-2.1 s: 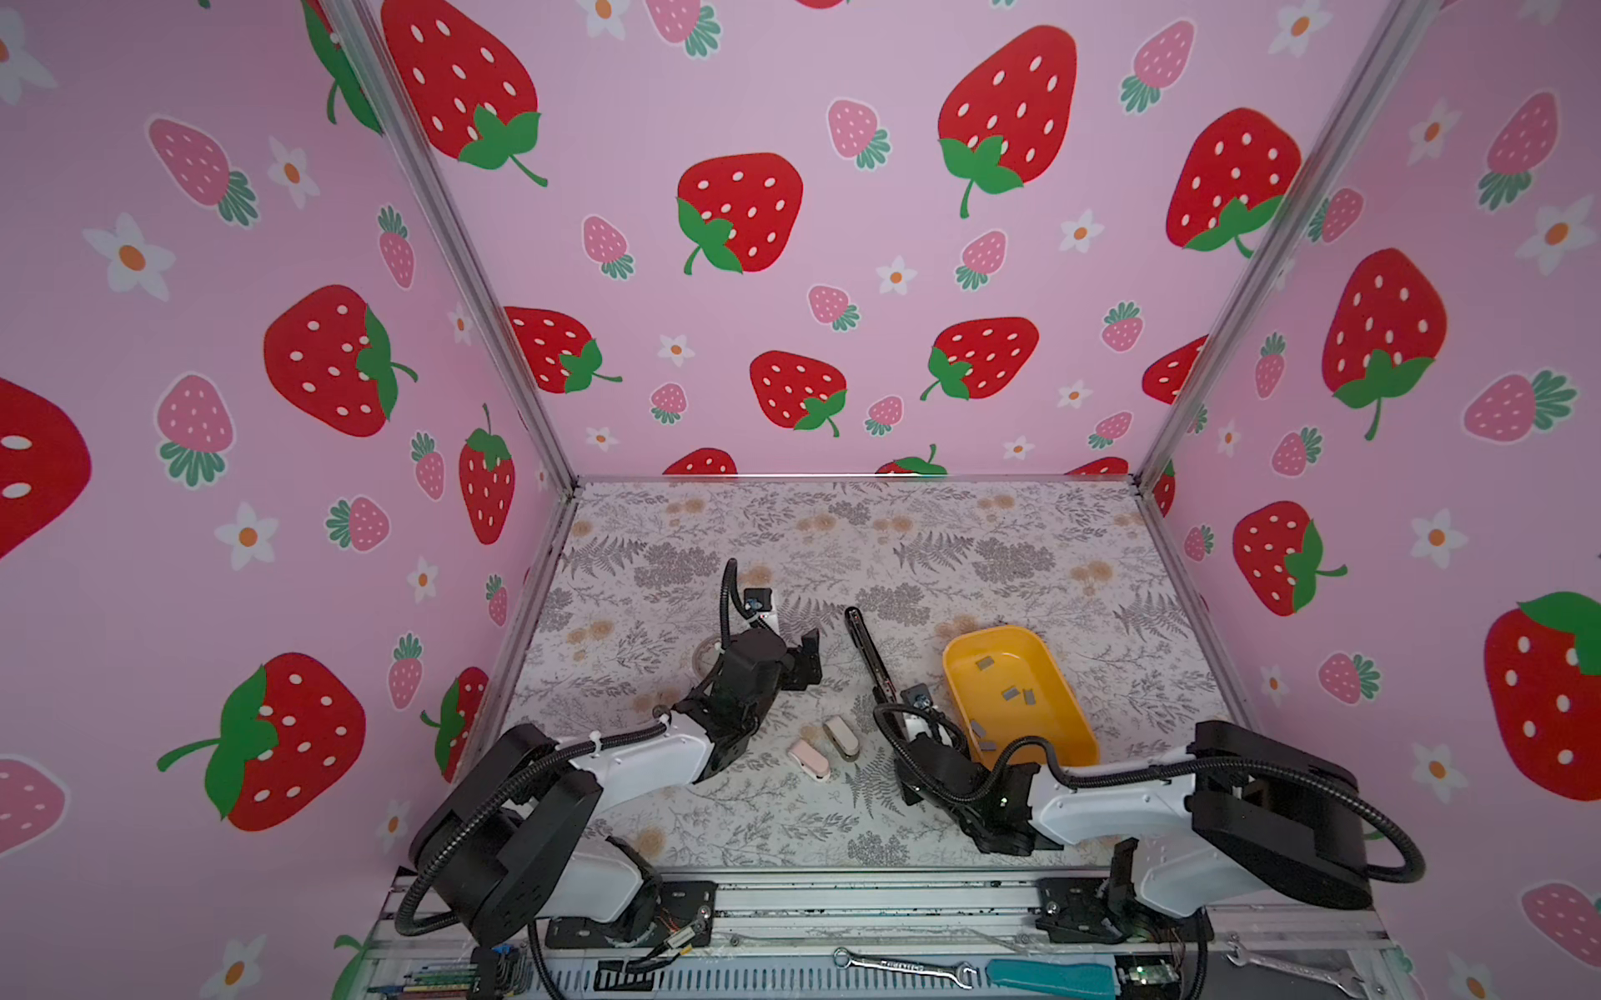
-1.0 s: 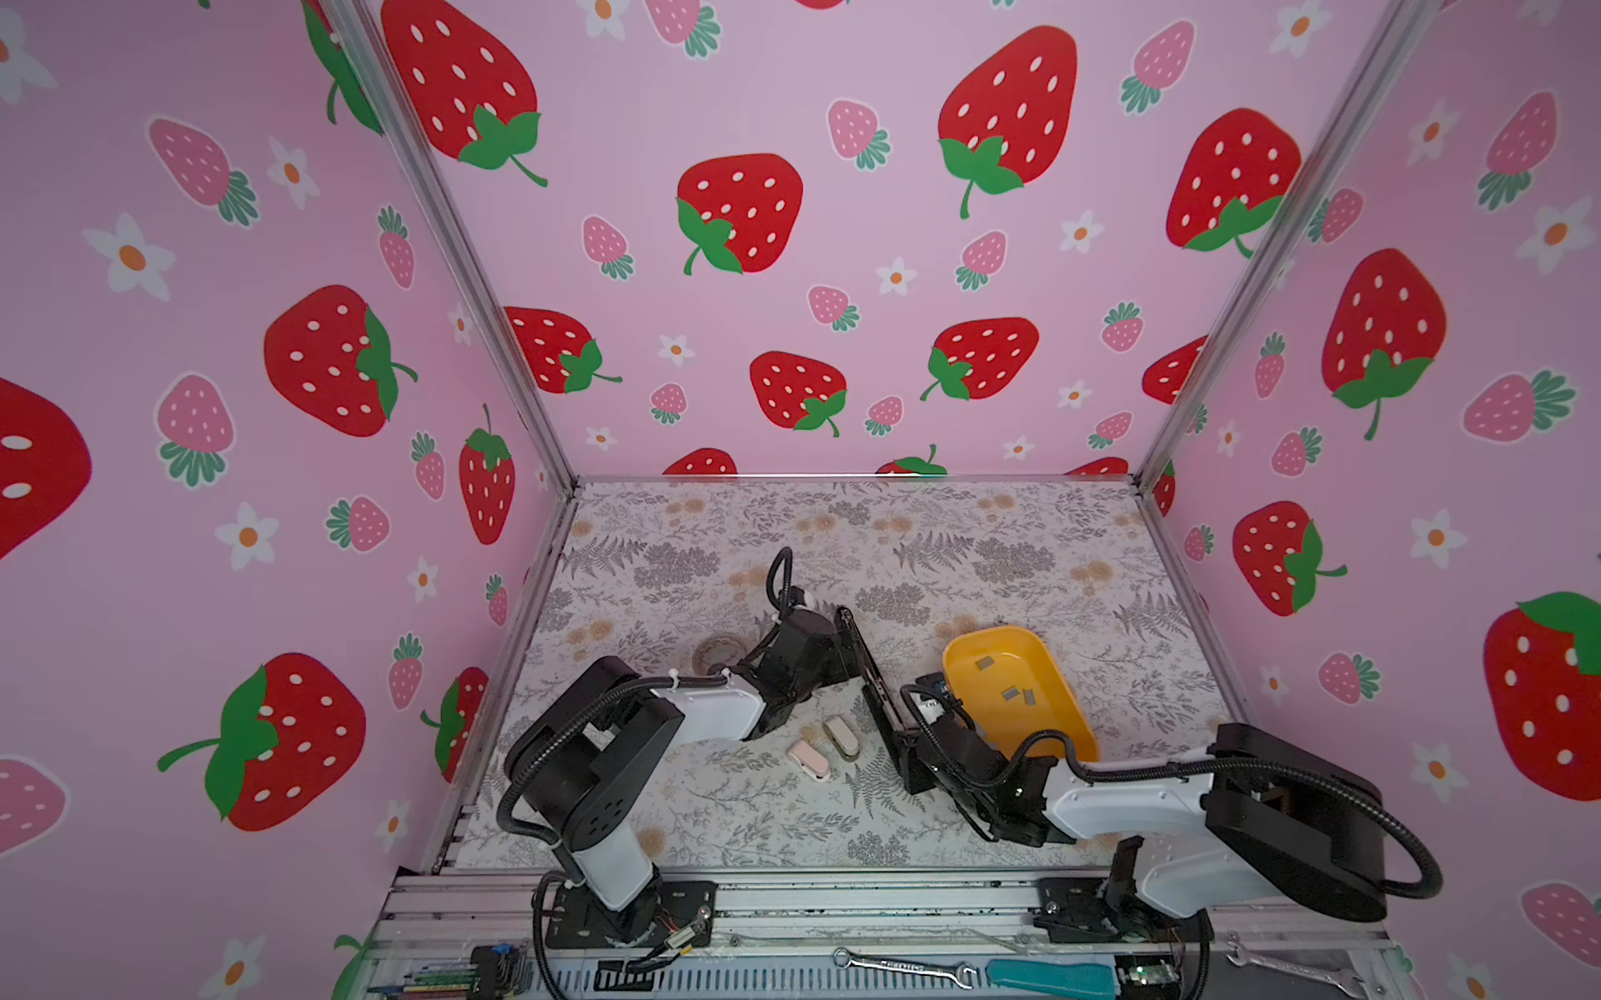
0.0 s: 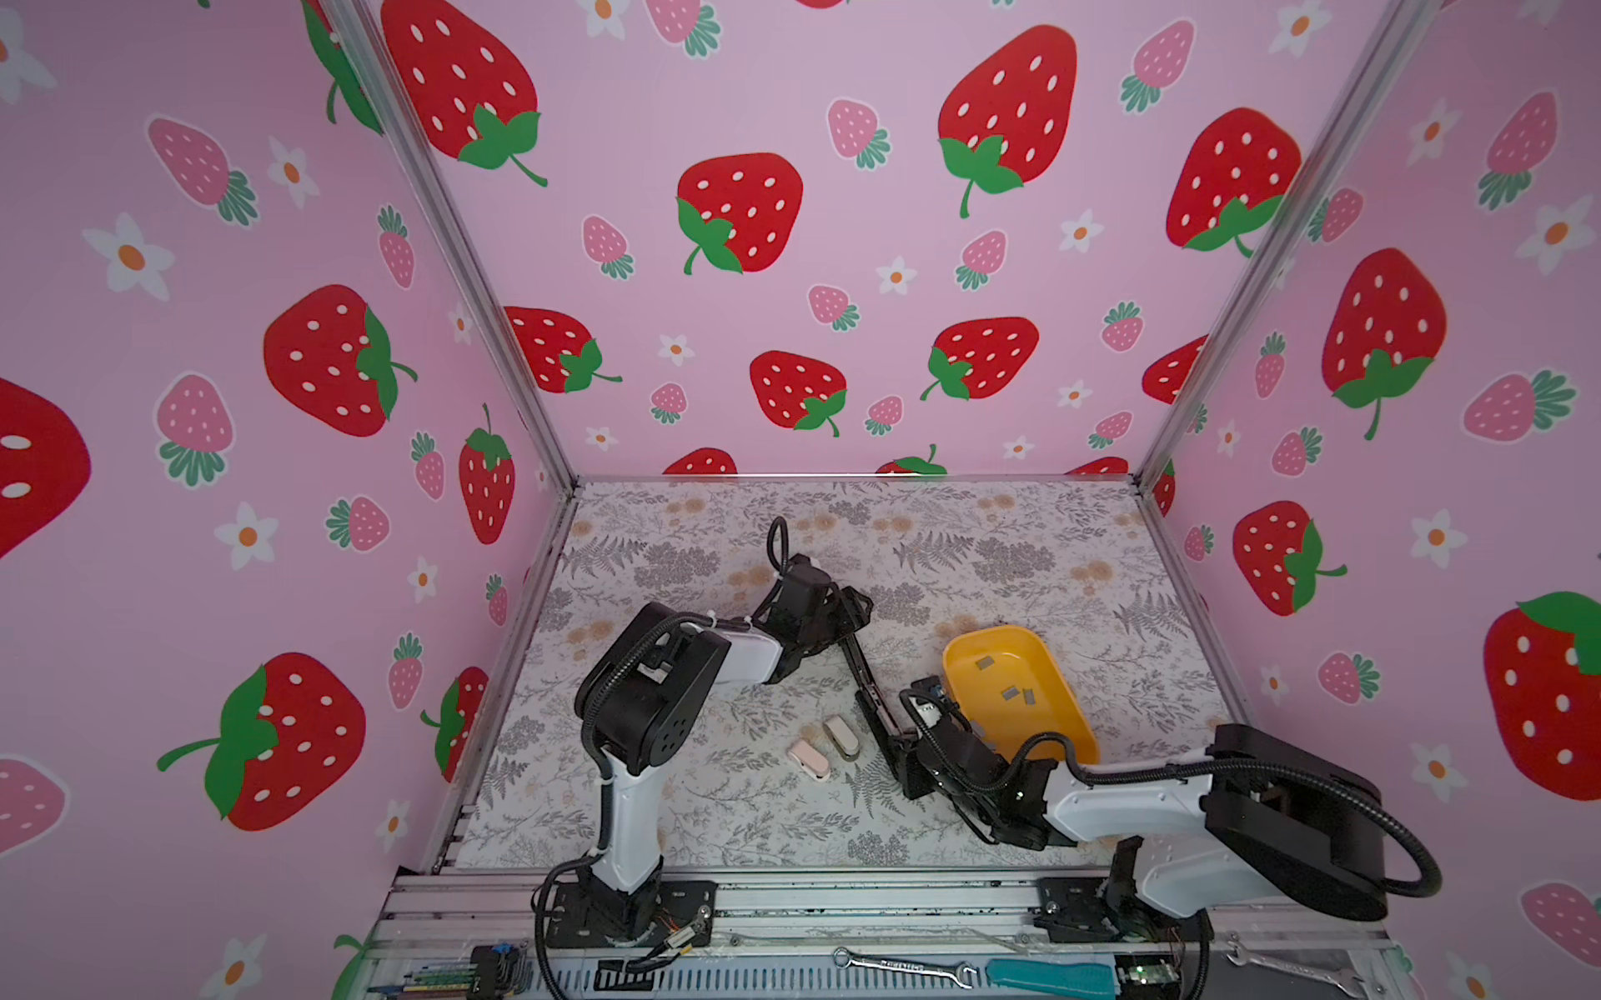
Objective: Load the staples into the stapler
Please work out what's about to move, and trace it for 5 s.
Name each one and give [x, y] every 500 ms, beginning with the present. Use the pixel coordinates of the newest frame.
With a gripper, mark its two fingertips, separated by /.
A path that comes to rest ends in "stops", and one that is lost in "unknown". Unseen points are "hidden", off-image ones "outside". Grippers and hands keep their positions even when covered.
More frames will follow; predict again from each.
black stapler: [876, 697] [885, 702] [896, 713] [910, 734] [922, 751] [926, 755] [928, 757] [933, 767] [936, 770] [936, 770] [928, 757]
left gripper: [850, 592]/[870, 610] [861, 597]/[883, 612] [874, 610]/[897, 623] [887, 637]/[913, 647] [899, 657]/[926, 668] [901, 659]/[929, 671] [903, 665]/[931, 675] [918, 690]/[941, 705] [926, 707]/[943, 725] [923, 717]/[943, 735] [896, 692]/[916, 712]
right gripper: [888, 735]/[913, 725] [894, 738]/[919, 728] [902, 744]/[927, 734] [912, 753]/[937, 743] [923, 762]/[948, 752] [931, 771]/[956, 761] stops

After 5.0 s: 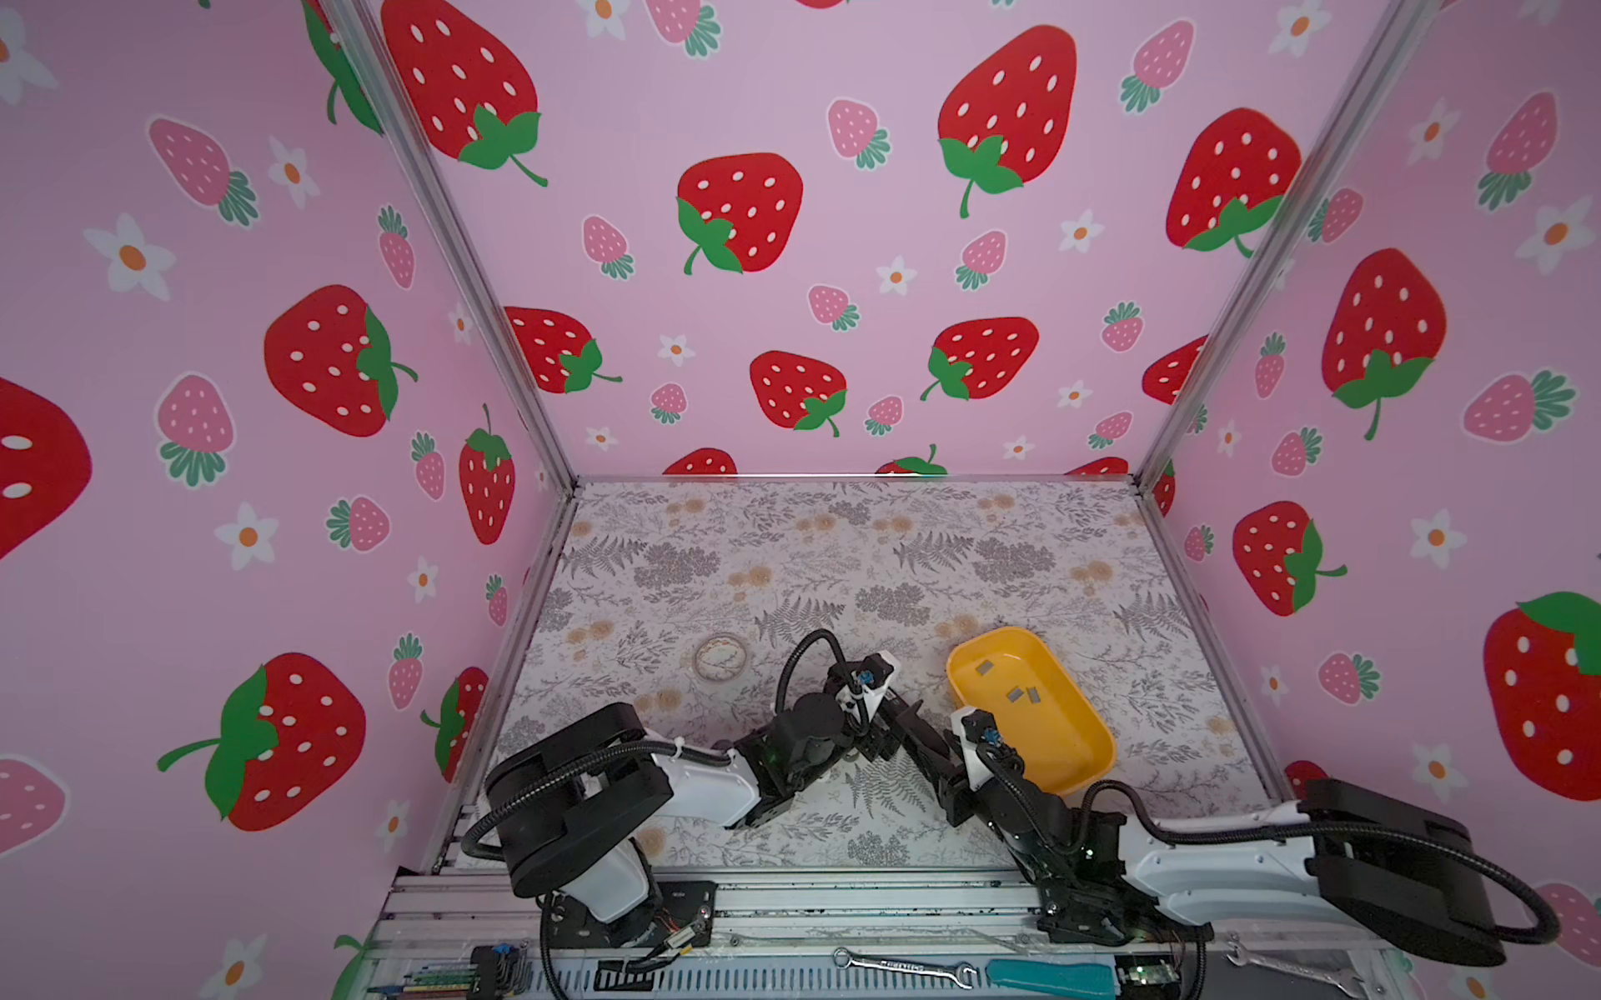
black stapler: [928, 757] [924, 753] [920, 749] [916, 745] [908, 739] stops
left gripper: [896, 692]/[916, 712] [895, 690]/[915, 709] [894, 687]/[914, 706] [893, 685]/[913, 702] [843, 642]/[882, 648] [752, 601]/[813, 600] [665, 608]/[727, 601] [596, 642]/[637, 629] [566, 655]/[599, 640] [568, 652]/[632, 625] [585, 644]/[667, 612]
right gripper: [931, 772]/[956, 760] [924, 766]/[949, 754] [917, 759]/[942, 748] [910, 752]/[936, 743] [892, 727]/[935, 719] [880, 658]/[953, 656] [925, 608]/[997, 605] [1024, 642]/[1064, 623] [1035, 652]/[1061, 627] [1070, 620]/[1125, 628] [1076, 628]/[1167, 655]

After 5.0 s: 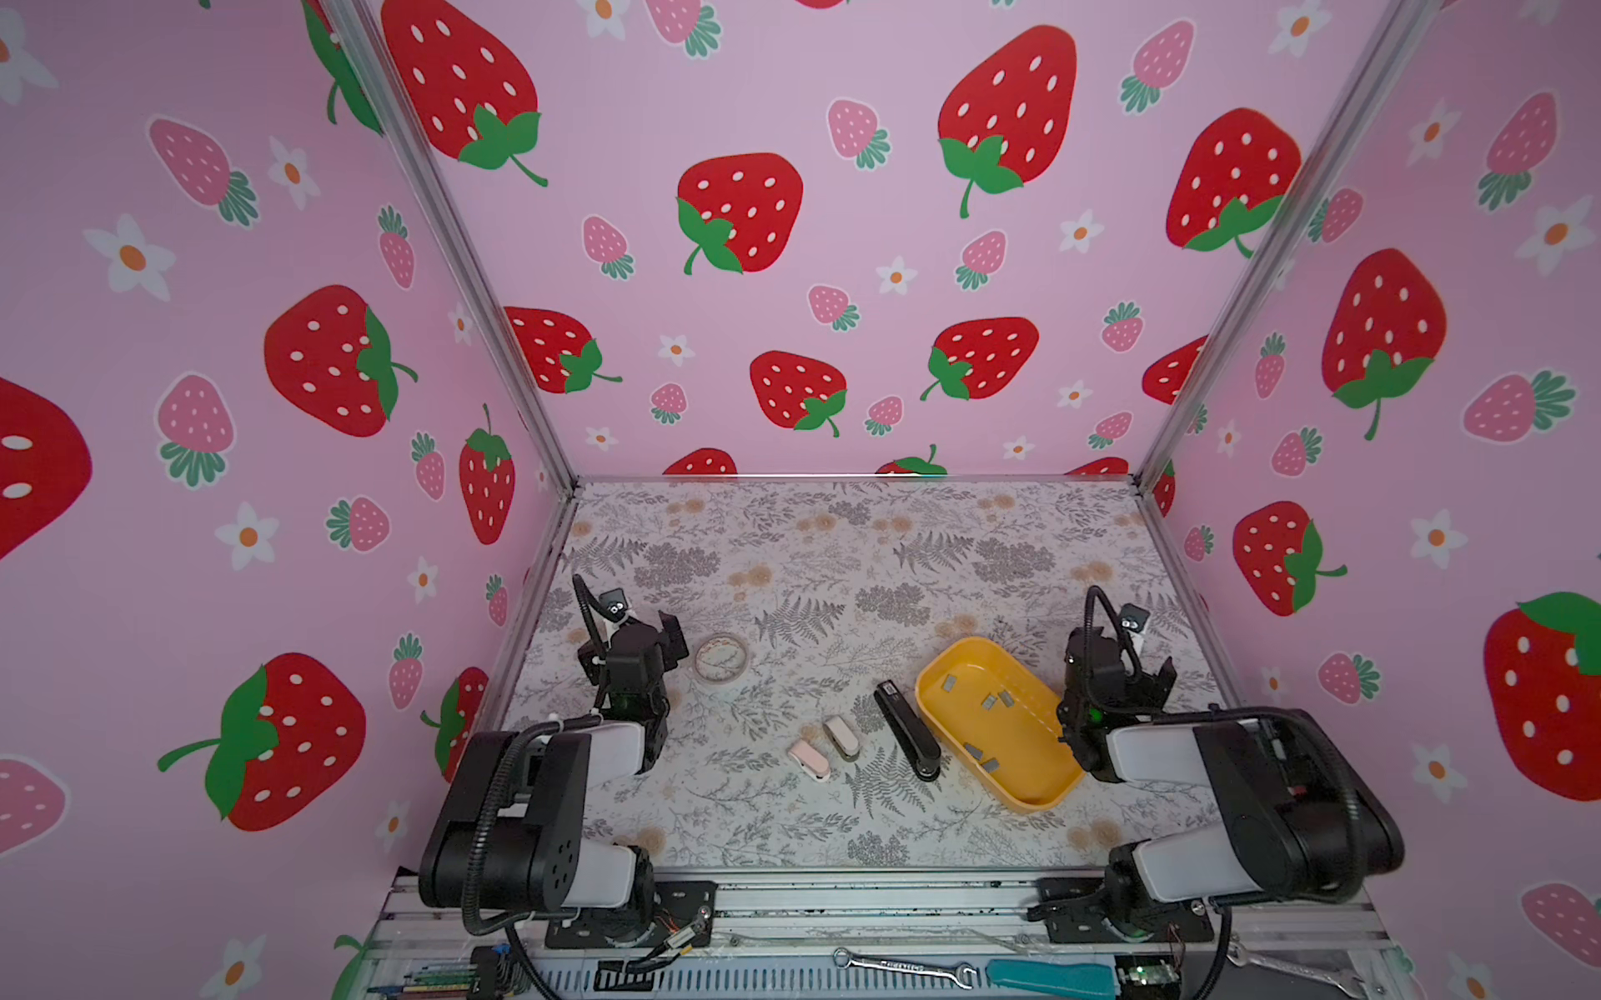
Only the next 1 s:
left gripper: [583, 645]/[665, 612] [615, 625]/[688, 612] [618, 625]/[693, 612]
right gripper: [1076, 630]/[1168, 657] [1073, 597]/[1148, 615] [1063, 602]/[1138, 612]

